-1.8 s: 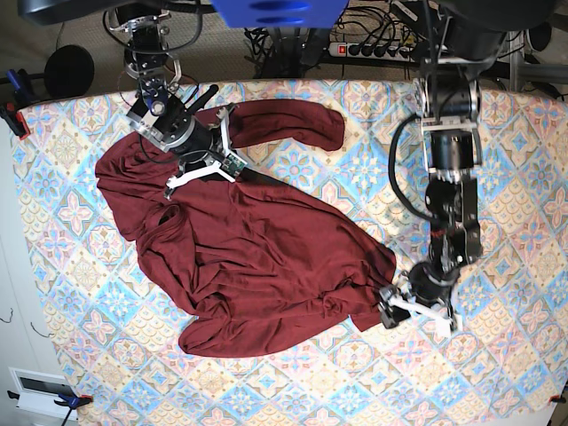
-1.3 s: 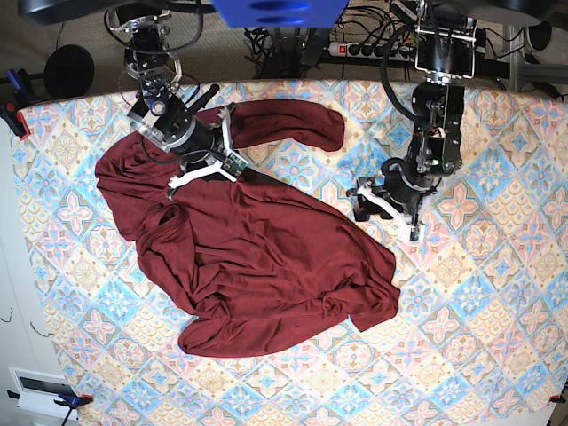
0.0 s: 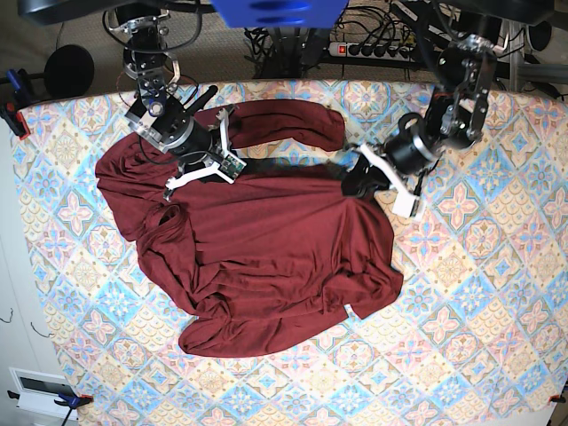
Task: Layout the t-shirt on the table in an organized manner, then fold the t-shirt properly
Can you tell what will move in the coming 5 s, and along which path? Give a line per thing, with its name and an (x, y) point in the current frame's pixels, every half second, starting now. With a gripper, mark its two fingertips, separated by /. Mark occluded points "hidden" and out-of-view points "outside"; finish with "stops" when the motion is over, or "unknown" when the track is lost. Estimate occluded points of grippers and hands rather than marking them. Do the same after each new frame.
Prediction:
maroon long-sleeve t-shirt: (251, 233) (256, 227) (257, 225) (257, 225) (259, 224) (278, 217) (304, 218) (307, 218) (305, 217) (299, 217) (295, 217)
robot's left gripper: (345, 185)/(344, 185) (365, 145)/(364, 145) (384, 160)/(380, 159) (383, 140)/(360, 134) (351, 152)/(345, 151) (441, 162)/(439, 162) (482, 179)/(480, 179) (474, 163)/(473, 163) (470, 162)/(469, 161) stops
robot's right gripper: (222, 174)/(222, 175) (214, 174)/(213, 175) (204, 152)/(197, 161) (204, 155)/(197, 164) (203, 156)/(196, 165) (189, 164)/(181, 173) (188, 177)/(180, 186) (224, 192)/(217, 202) (232, 201)/(225, 209) (146, 200)/(139, 207) (106, 184)/(98, 191)

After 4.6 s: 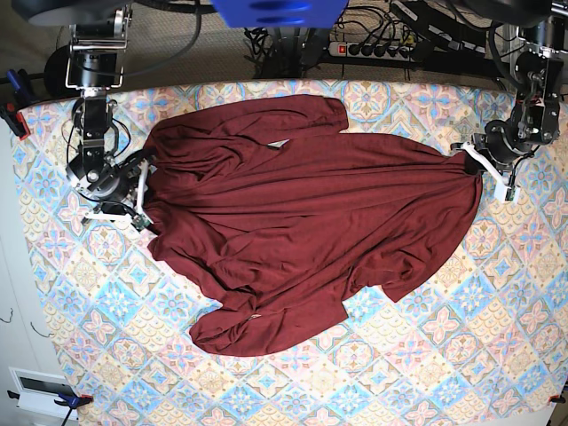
robot's left gripper: (468, 162)/(467, 162) (468, 162)/(466, 162) (461, 163)/(459, 163) (486, 158)/(460, 158) (507, 152)/(473, 159) (514, 184)/(482, 194) (492, 225)/(464, 239) (448, 276)/(415, 288) (436, 275)/(402, 285) (414, 271)/(413, 271) (476, 248)/(474, 248)
robot's right gripper: (135, 194)/(127, 201) (103, 195)/(95, 202) (149, 250)/(141, 258) (174, 246)/(167, 252) (176, 259)/(169, 265) (158, 262)/(151, 267) (144, 258)/(136, 262) (132, 248)/(123, 253) (139, 247)/(131, 253) (153, 247)/(144, 253) (184, 251)/(175, 258)

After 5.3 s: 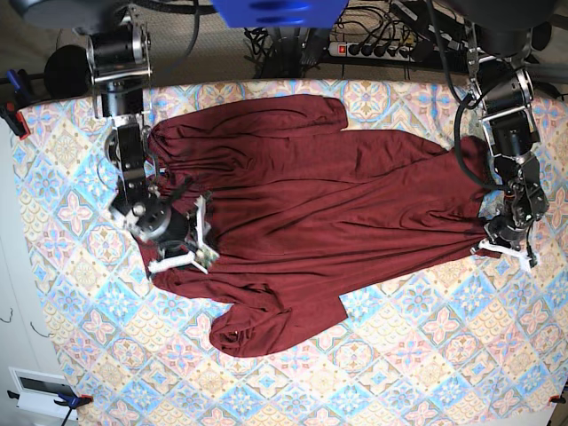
robot's left gripper: (490, 238)/(488, 238) (496, 235)/(491, 239) (492, 235)/(479, 242) (489, 233)/(477, 240) (490, 226)/(478, 233) (503, 239)/(490, 246) (473, 283)/(442, 297) (367, 312)/(338, 320) (338, 297)/(308, 301) (300, 269)/(297, 268) (295, 243)/(293, 243)
robot's right gripper: (202, 248)/(195, 257) (206, 286)/(195, 300) (219, 279)/(207, 295) (229, 269)/(226, 271) (156, 293)/(141, 301) (166, 296)/(150, 305) (184, 279)/(168, 290) (207, 252)/(191, 265) (218, 232)/(202, 246) (220, 233)/(209, 243) (212, 235)/(202, 245)

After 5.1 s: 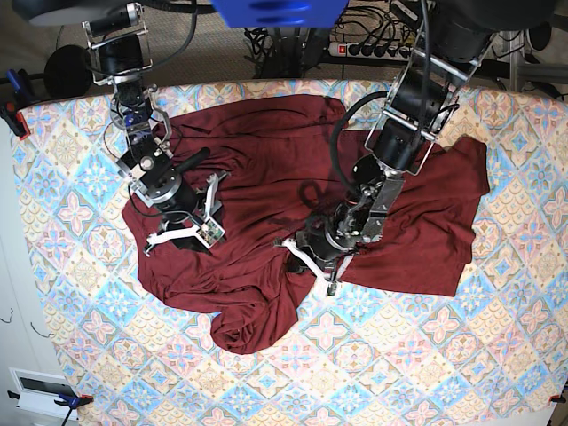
maroon long-sleeve t-shirt: (297, 217) (297, 217) (297, 217) (297, 217) (299, 217) (312, 217) (312, 217) (312, 218) (312, 218) (304, 220) (296, 222)
robot's left gripper: (299, 247)/(297, 246) (344, 273)/(314, 280) (313, 299)/(282, 309) (320, 289)/(289, 298) (346, 298)/(345, 298) (417, 316)/(416, 317) (414, 313)/(407, 315) (440, 301)/(426, 306) stops
robot's right gripper: (212, 235)/(202, 245) (212, 235)/(201, 245) (212, 237)/(202, 246) (214, 241)/(203, 250) (212, 226)/(201, 236) (214, 220)/(204, 230) (208, 277)/(200, 287) (231, 281)/(217, 297) (238, 270)/(224, 284) (174, 270)/(160, 283) (133, 269)/(117, 280)

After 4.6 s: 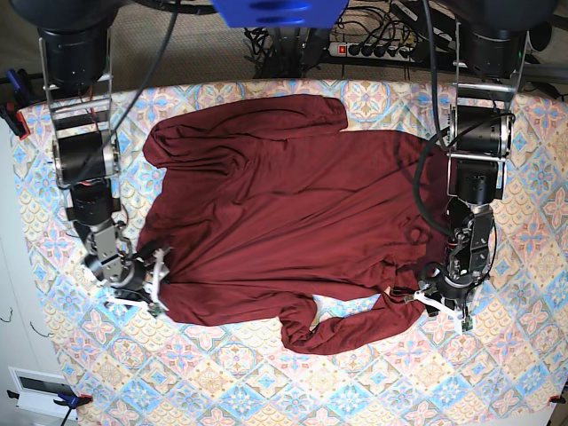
maroon long-sleeve t-shirt: (301, 220) (295, 223) (295, 223) (295, 223) (295, 223) (295, 224) (295, 224) (294, 224) (293, 224) (289, 227) (283, 230)
robot's left gripper: (440, 300)/(425, 304) (443, 301)/(429, 306) (436, 268)/(422, 273) (433, 249)/(429, 250) (453, 270)/(446, 272) (474, 306)/(466, 308) (461, 257)/(452, 258) (447, 226)/(439, 227) (448, 266)/(440, 267) (445, 301)/(437, 302) (448, 240)/(439, 241)
robot's right gripper: (160, 268)/(146, 281) (136, 271)/(121, 282) (152, 287)/(137, 299) (169, 287)/(163, 291) (163, 315)/(153, 322) (129, 269)/(118, 276) (146, 249)/(140, 253) (148, 211)/(142, 215) (140, 219)/(135, 222) (119, 225)/(113, 227) (96, 230)/(90, 231)

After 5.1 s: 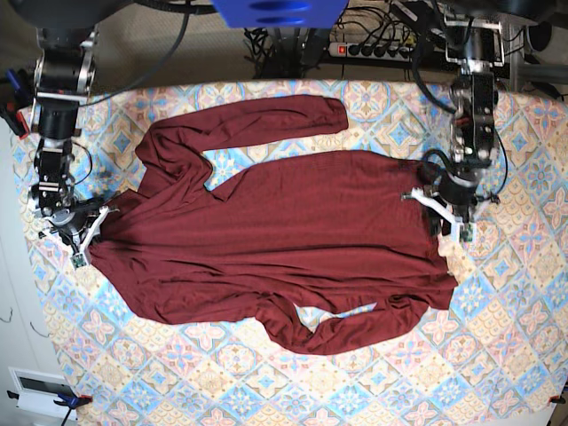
robot's left gripper: (441, 225)/(432, 225) (442, 229)/(434, 230) (439, 224)/(431, 225) (432, 185)/(424, 186) (417, 217)/(409, 218) (450, 180)/(430, 183) (456, 191)/(436, 198) (444, 194)/(423, 201) (425, 184)/(424, 184) (442, 150)/(441, 150) (459, 148)/(448, 153)
robot's right gripper: (96, 230)/(90, 232) (91, 214)/(85, 217) (115, 183)/(108, 188) (141, 181)/(135, 185) (146, 170)/(140, 175) (147, 170)/(140, 175) (151, 172)/(145, 177) (151, 172)/(145, 177) (151, 169)/(145, 174) (152, 167)/(145, 172) (151, 168)/(142, 176)

